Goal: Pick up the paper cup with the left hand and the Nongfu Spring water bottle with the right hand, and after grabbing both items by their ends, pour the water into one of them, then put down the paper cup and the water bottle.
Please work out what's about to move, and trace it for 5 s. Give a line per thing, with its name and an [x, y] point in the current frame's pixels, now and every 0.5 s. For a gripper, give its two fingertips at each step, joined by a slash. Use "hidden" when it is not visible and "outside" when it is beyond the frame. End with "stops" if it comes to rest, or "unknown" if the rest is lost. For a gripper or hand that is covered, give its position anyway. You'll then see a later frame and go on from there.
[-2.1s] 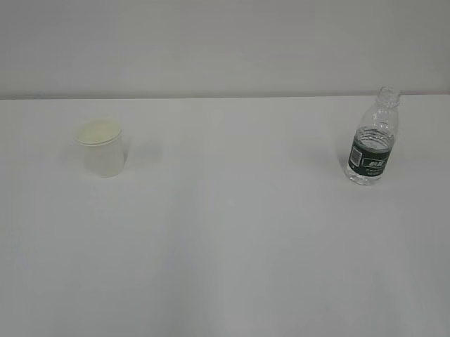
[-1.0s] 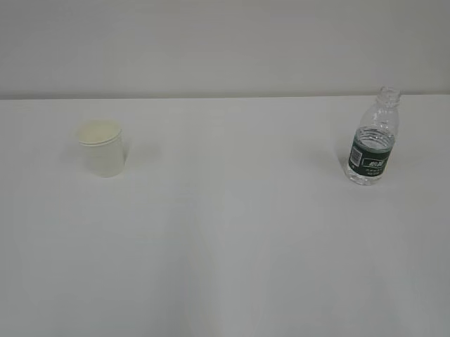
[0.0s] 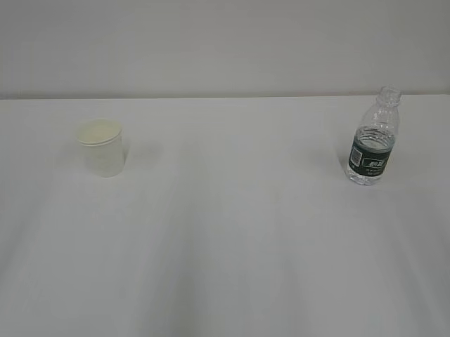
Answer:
robot's left gripper: outside outside outside/[1, 73] [21, 89]/[57, 89] [10, 126]/[45, 126] [60, 176]/[90, 178] [71, 189]/[99, 193] stops
robot's right gripper: outside outside outside [419, 97]/outside [405, 115]/[443, 116] [407, 177]/[444, 180] [391, 203]/[427, 206] [357, 191]/[399, 192] [349, 164]/[388, 165] [343, 157]/[381, 159] [342, 154]/[379, 156]

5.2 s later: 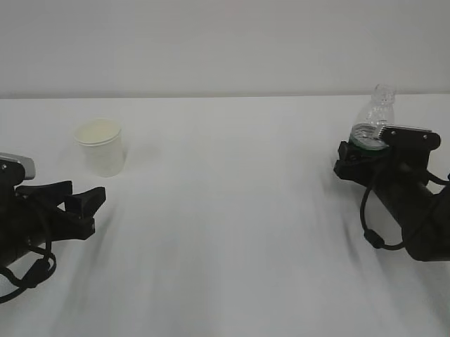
clear water bottle with green label: [369, 136] [370, 135] [370, 135] [369, 135] [370, 135] [370, 135] [371, 135] [375, 119] [392, 109] [394, 117] [396, 126]
robot's left gripper: [73, 188]/[100, 193] [73, 188]/[100, 193] [73, 188]/[100, 193] [73, 188]/[100, 193] [73, 188]/[100, 193] [73, 188]/[100, 193] [73, 188]/[100, 193] [73, 188]/[100, 193] [73, 188]/[100, 193] [73, 188]/[100, 193] [53, 177]/[87, 179]
robot's right gripper: [343, 150]/[379, 153] [343, 152]/[376, 154] [344, 152]/[376, 153] [343, 152]/[377, 153] [343, 149]/[378, 150] [347, 149]/[375, 149] [348, 149]/[373, 149] [349, 137]/[375, 134] [362, 132]/[390, 128] [371, 151]/[400, 146] [366, 154]/[394, 148]

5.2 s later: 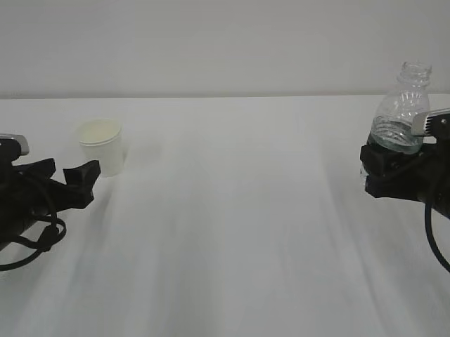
white paper cup: [101, 148] [101, 148] [101, 147] [101, 146] [100, 144] [102, 143] [100, 142] [95, 140] [95, 140] [95, 139] [98, 139]
robot's left gripper: [57, 166]/[94, 167] [86, 165]/[121, 168] [89, 163]/[123, 164] [85, 149]/[119, 148] [86, 154]/[118, 153] [94, 146]/[126, 146] [85, 144]/[121, 143] [84, 137]/[118, 136] [85, 137]/[117, 136] [87, 137]/[115, 136] [90, 137]/[113, 136]

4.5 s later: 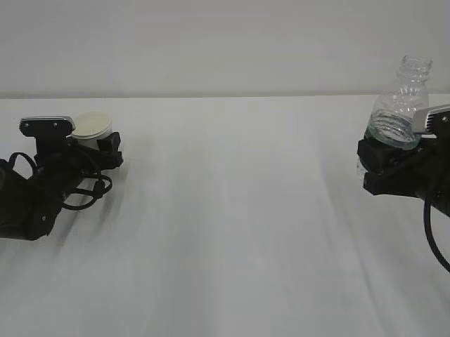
white paper cup: [95, 139] [98, 138] [111, 152] [150, 166] [193, 179] [221, 186] [238, 190] [256, 194] [268, 198] [276, 203] [284, 208]
clear water bottle with green label: [394, 124] [394, 123] [394, 123] [390, 128] [385, 133] [387, 138] [392, 142] [398, 146] [399, 149] [395, 152] [392, 156]
robot's left gripper: [87, 137]/[115, 136] [90, 137]/[113, 136] [101, 148]/[124, 151] [140, 151]/[158, 160] [183, 169]/[196, 183] [243, 173]/[255, 192] [250, 186]/[262, 204] [270, 186]/[281, 206] [278, 188]/[288, 209] [286, 192]/[297, 214] [291, 197]/[301, 221]
robot's right gripper: [363, 149]/[391, 142] [363, 148]/[391, 142] [363, 148]/[391, 142] [363, 148]/[391, 142] [357, 152]/[384, 143] [361, 157]/[388, 147] [374, 158]/[402, 148] [377, 174]/[404, 161] [380, 180]/[406, 163] [381, 182]/[405, 162] [383, 185]/[403, 160]

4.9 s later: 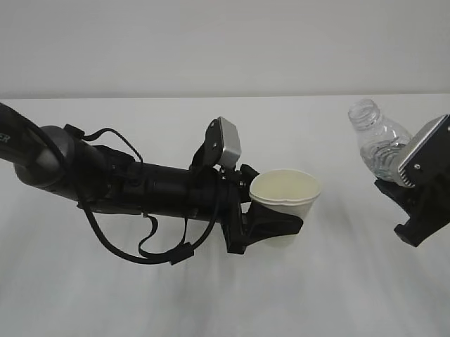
white paper cup: [283, 207] [289, 211] [295, 215] [301, 218] [301, 220] [302, 222] [305, 224] stops
clear water bottle with green label: [392, 155] [391, 159] [389, 163] [387, 168] [386, 164] [386, 159] [386, 157] [386, 155] [386, 156] [385, 152] [384, 149]
robot's left gripper: [289, 197]/[299, 221] [295, 201]/[303, 226] [310, 212]/[317, 240] [308, 209]/[318, 236] [307, 211]/[316, 238] [308, 213]/[316, 241] [314, 215]/[321, 244] stops
robot's right gripper: [382, 184]/[403, 160] [384, 186]/[402, 159] [385, 187]/[401, 158] [387, 188]/[399, 157] [387, 179]/[397, 147] [388, 172]/[396, 140] [389, 165]/[396, 133] [390, 164]/[396, 132] [390, 161]/[395, 129] [390, 155]/[395, 123] [390, 151]/[393, 120]

